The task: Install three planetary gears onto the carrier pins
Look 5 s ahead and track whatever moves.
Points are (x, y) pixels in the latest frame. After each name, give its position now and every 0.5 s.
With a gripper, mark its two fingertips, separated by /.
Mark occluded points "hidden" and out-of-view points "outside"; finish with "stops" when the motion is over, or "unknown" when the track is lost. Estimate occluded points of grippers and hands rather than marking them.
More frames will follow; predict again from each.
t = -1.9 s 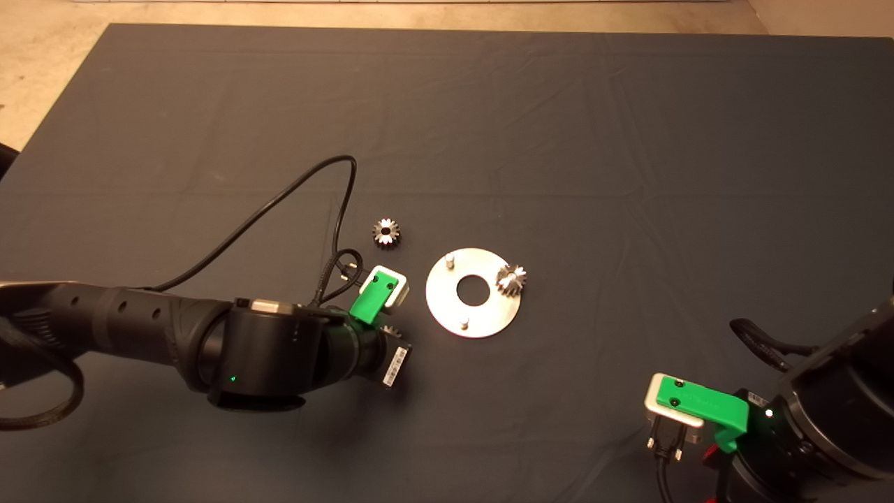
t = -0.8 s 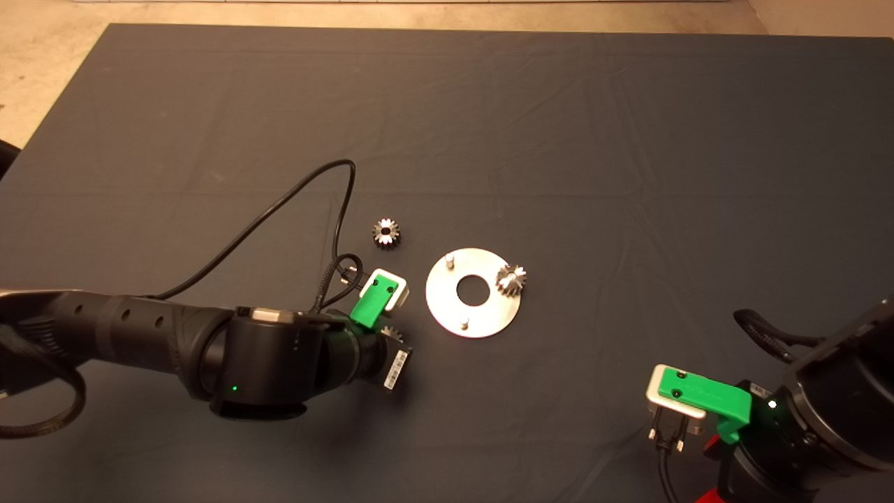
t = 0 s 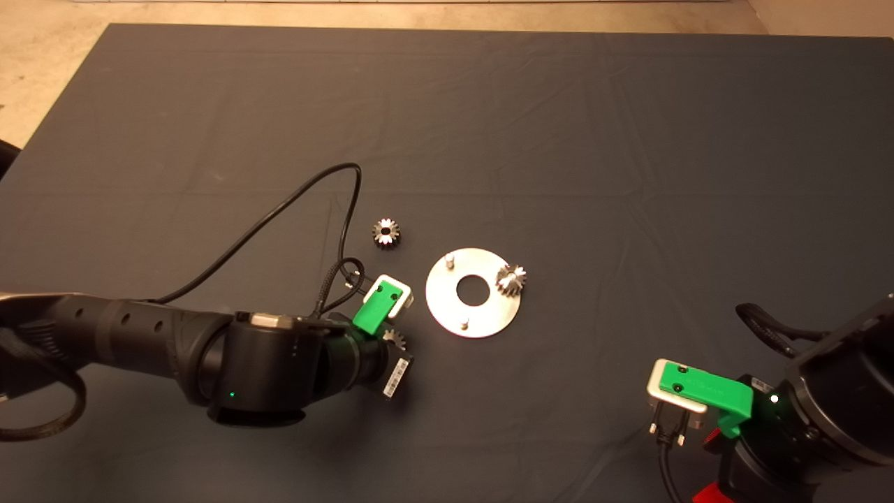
small silver gear: (393, 341) (393, 341) (393, 341) (393, 341) (393, 341) (393, 341) (393, 341) (393, 342) (394, 344) (391, 311) (401, 308)
robot's left gripper: (377, 345)/(400, 358) (377, 347)/(403, 362) (378, 343)/(404, 359) (379, 347)/(404, 362) (379, 347)/(402, 361) (380, 347)/(399, 360) (381, 348)/(398, 359) (382, 348)/(397, 358) (383, 348)/(397, 357) (379, 316)/(393, 325) (386, 315)/(400, 325)
robot's right gripper: outside/(712, 459) outside/(713, 460) outside/(713, 459) outside/(713, 458) outside/(713, 458) outside/(713, 458) outside/(713, 458) outside/(713, 458) (710, 502)/(719, 457) (716, 500)/(727, 457) (730, 495)/(744, 455)

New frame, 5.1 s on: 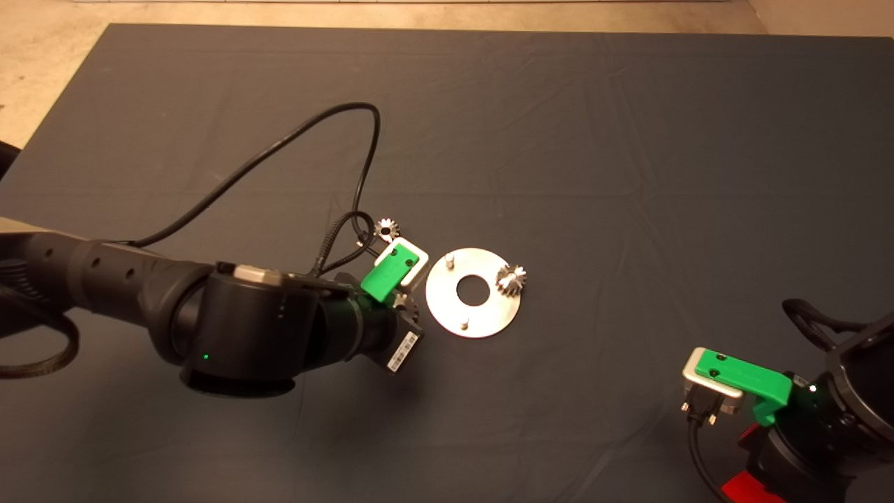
small silver gear: (402, 307) (427, 316) (453, 315) (470, 312) (471, 310) (469, 311) (468, 312) (466, 313) (465, 311) (471, 314) (473, 316)
robot's left gripper: (390, 315)/(404, 325) (415, 320)/(430, 330) (442, 323)/(457, 335) (457, 317)/(472, 328) (458, 316)/(472, 326) (455, 313)/(469, 323) (453, 316)/(467, 326) (451, 316)/(465, 326) (450, 311)/(464, 320) (456, 312)/(470, 321) (460, 313)/(474, 323)
robot's right gripper: (732, 495)/(746, 455) (743, 492)/(758, 455) (746, 492)/(762, 455) (749, 492)/(765, 455) stops

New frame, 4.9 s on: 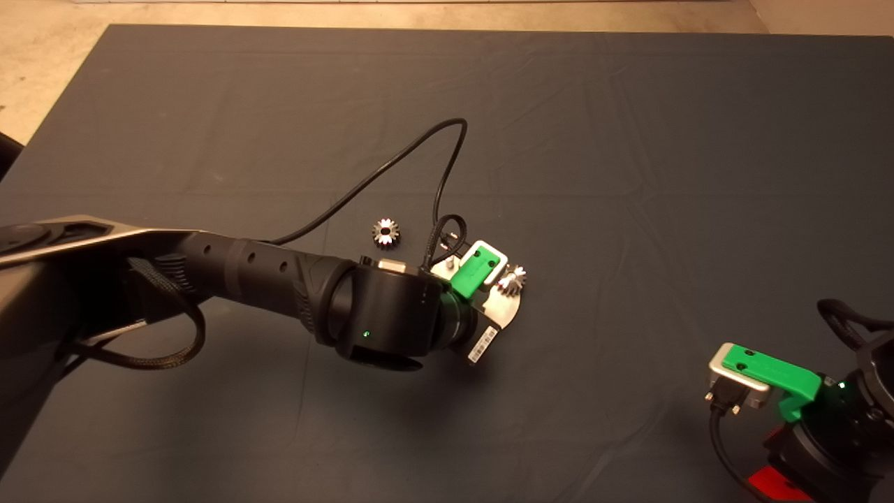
small silver gear: (474, 316) (472, 316) (469, 317) (466, 320) (463, 327) (462, 331) (462, 331) (462, 331) (462, 331) (462, 331) hidden
robot's left gripper: (461, 313)/(474, 322) (459, 313)/(473, 322) (457, 315)/(471, 325) (455, 319)/(468, 329) (455, 322)/(468, 332) (453, 331)/(466, 340) (453, 330)/(466, 340) (451, 329)/(469, 342) (448, 327)/(470, 343) (449, 335)/(476, 357) (449, 352)/(477, 376)

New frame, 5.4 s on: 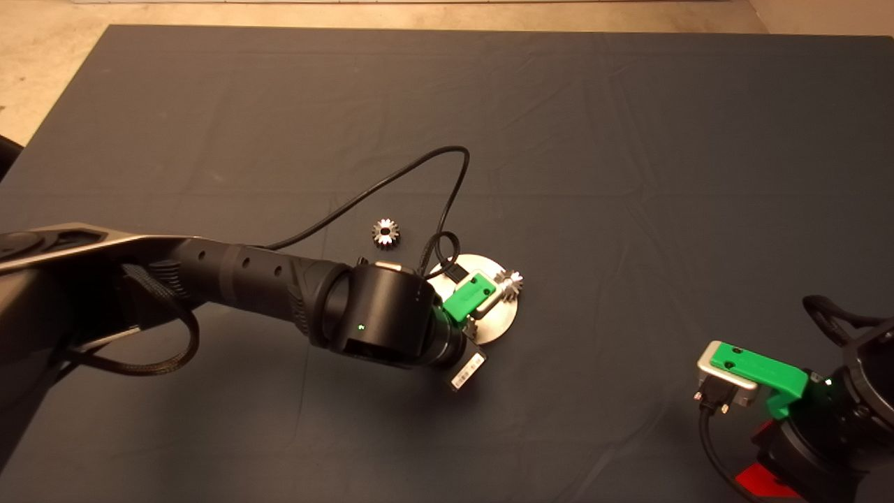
robot's left gripper: (442, 336)/(470, 362) (415, 319)/(441, 346) (381, 277)/(402, 305) (360, 256)/(378, 283) (344, 239)/(363, 264) (355, 225)/(373, 250) (360, 226)/(379, 250) (352, 224)/(373, 245) (357, 232)/(380, 250) (355, 233)/(378, 249) (370, 230)/(395, 244)
robot's right gripper: (744, 488)/(760, 451) (744, 496)/(760, 460) outside/(761, 480) outside/(760, 483) outside/(759, 485) outside/(758, 485) outside/(755, 478) stops

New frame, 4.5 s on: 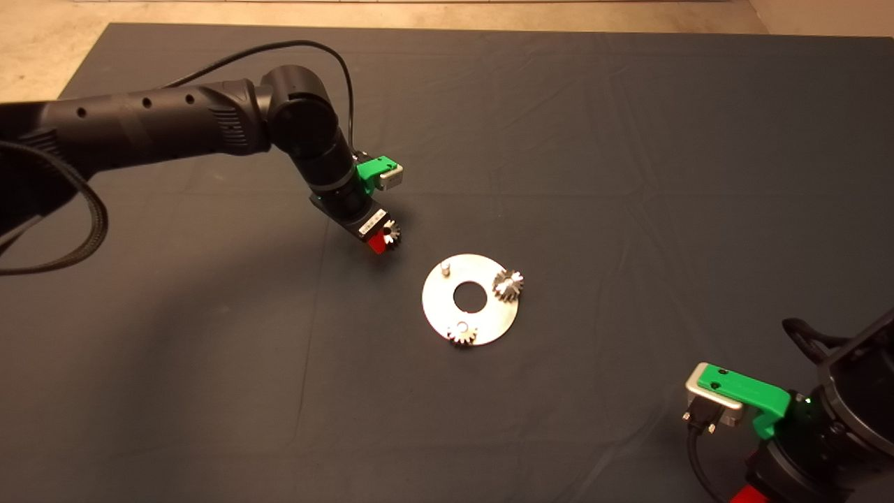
robot's left gripper: (356, 233)/(379, 248) (371, 230)/(395, 244) (370, 235)/(394, 250) (371, 234)/(395, 250) (372, 229)/(395, 246) (375, 233)/(397, 251) (380, 228)/(403, 247) (382, 227)/(403, 247) (386, 236)/(404, 254) stops
robot's right gripper: outside/(755, 477) outside/(755, 476) outside/(755, 469) (738, 495)/(754, 459) (737, 483)/(754, 448) (737, 480)/(754, 445) (737, 479)/(754, 444) (737, 479)/(754, 444) (737, 473)/(754, 438) stops

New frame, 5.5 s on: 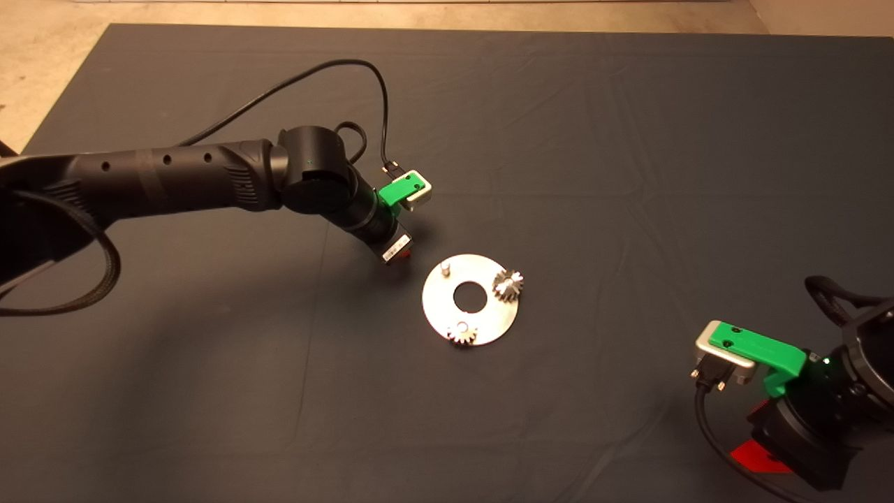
robot's left gripper: (392, 239)/(405, 252) (393, 240)/(404, 251) (393, 241)/(402, 251) (373, 224)/(383, 234) (392, 221)/(401, 233) (427, 220)/(436, 232) (453, 223)/(462, 237) (456, 237)/(465, 251) (460, 246)/(470, 260) (467, 241)/(478, 255) (470, 247)/(481, 261)
robot's right gripper: (737, 464)/(755, 430) (737, 463)/(755, 429) (737, 463)/(755, 429) (736, 462)/(754, 428) (736, 461)/(755, 428) (753, 459)/(776, 430) (756, 459)/(780, 430) (756, 458)/(779, 430) (759, 458)/(783, 431) stops

